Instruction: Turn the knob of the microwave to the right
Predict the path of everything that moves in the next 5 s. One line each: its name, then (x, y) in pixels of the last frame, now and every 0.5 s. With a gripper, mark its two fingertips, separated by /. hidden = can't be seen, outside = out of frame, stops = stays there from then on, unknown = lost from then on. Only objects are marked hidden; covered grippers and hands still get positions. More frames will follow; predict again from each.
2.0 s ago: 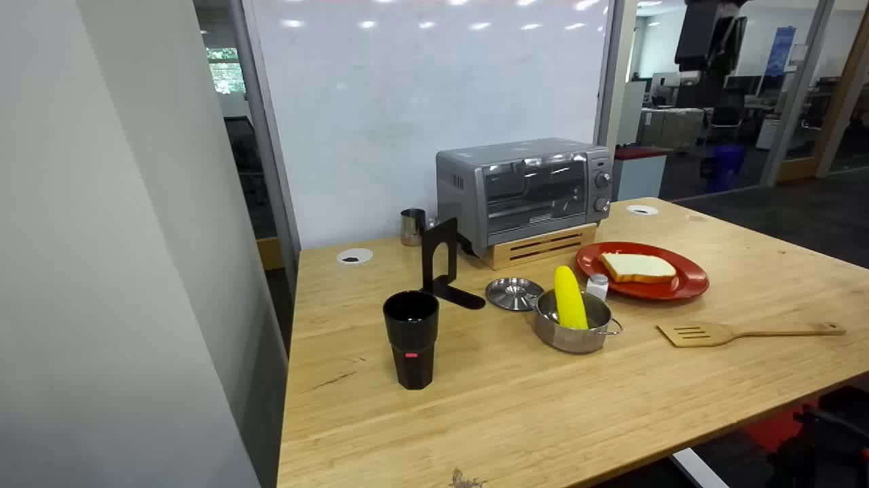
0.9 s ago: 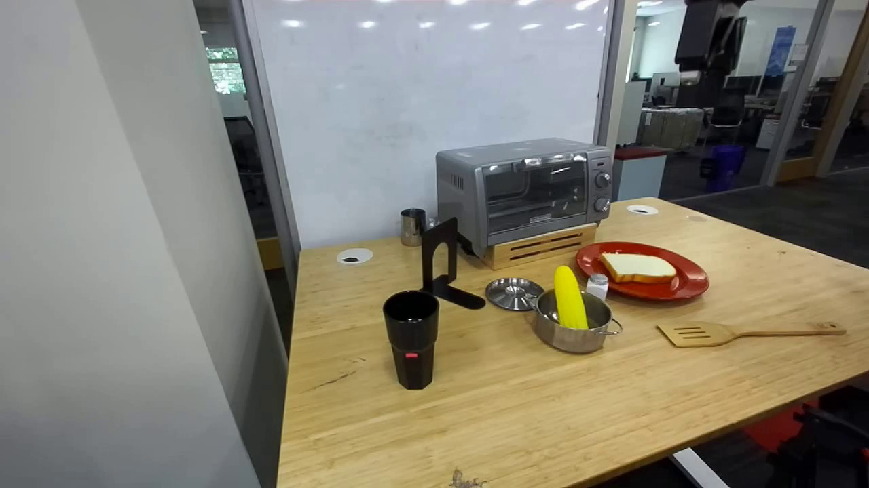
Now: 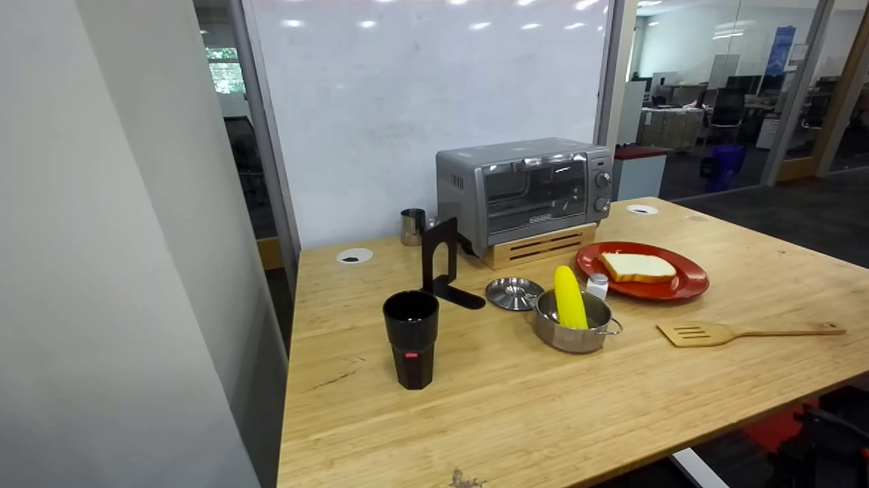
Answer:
gripper: outside (720, 31)/(701, 25) (693, 95)/(672, 97) (697, 121)/(678, 132) (671, 129)/(652, 145) (671, 129)/(652, 145) (664, 144)/(646, 161) (648, 156)/(633, 176) (645, 159)/(630, 179) (637, 167)/(619, 187) (626, 170)/(607, 191)

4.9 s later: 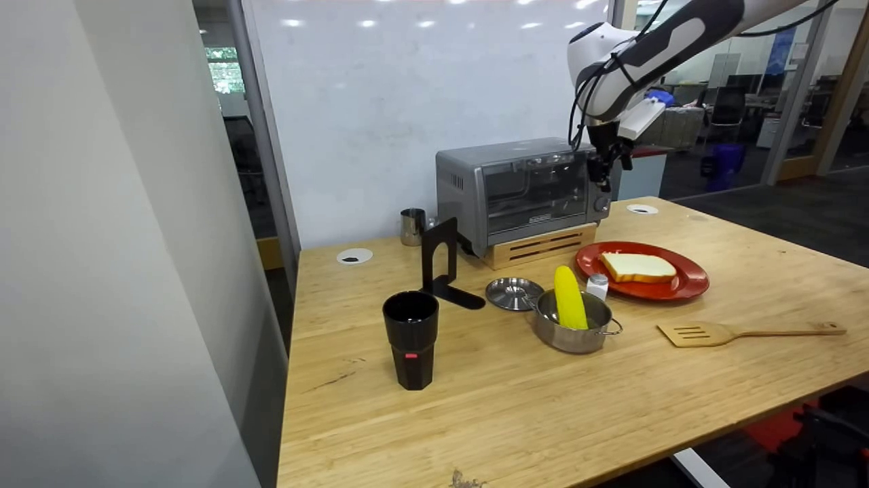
gray toaster oven: (523, 195) (523, 195) (523, 195) (523, 195) (523, 195) (523, 195) (523, 195) (524, 195) (531, 195) (543, 197) (547, 198)
round oven knob: (603, 179) (603, 179) (603, 179) (603, 179) (603, 179) (603, 179) (603, 179) (604, 179) (614, 178) (627, 180) (631, 182)
slotted wooden stand: (535, 245) (535, 245) (535, 245) (535, 245) (535, 245) (535, 245) (535, 245) (536, 245) (544, 245) (556, 248) (559, 249)
gripper: (627, 170)/(608, 191) (622, 170)/(603, 191) (620, 171)/(600, 192) (623, 171)/(602, 191) (619, 180)/(608, 192) (614, 187)/(611, 190) (613, 188)/(610, 190) (612, 189)/(609, 190) (621, 189)/(617, 190) (636, 185)/(633, 185) (651, 150)/(641, 150)

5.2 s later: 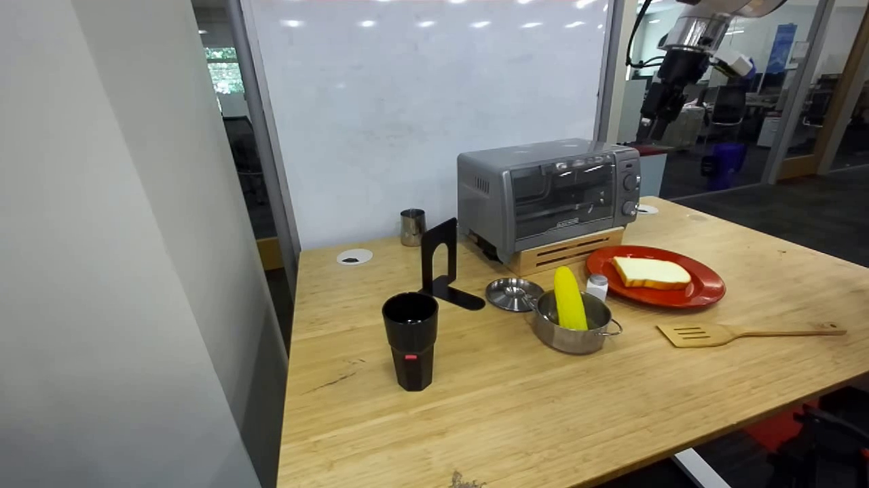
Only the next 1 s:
gripper: (656, 139)/(643, 138) (685, 122)/(666, 118) (702, 143)/(673, 145)

